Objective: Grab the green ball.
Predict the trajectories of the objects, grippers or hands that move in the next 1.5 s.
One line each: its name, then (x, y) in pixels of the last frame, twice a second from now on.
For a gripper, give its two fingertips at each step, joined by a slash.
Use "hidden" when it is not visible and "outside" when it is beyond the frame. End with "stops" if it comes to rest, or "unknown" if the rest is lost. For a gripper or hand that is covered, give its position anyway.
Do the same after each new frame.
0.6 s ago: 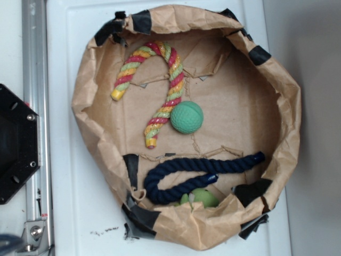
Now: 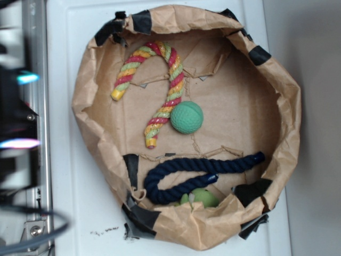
robot's right gripper: (25, 88)/(21, 176) (191, 79)/(173, 136) (196, 97)/(181, 141) (192, 93)/(184, 126)

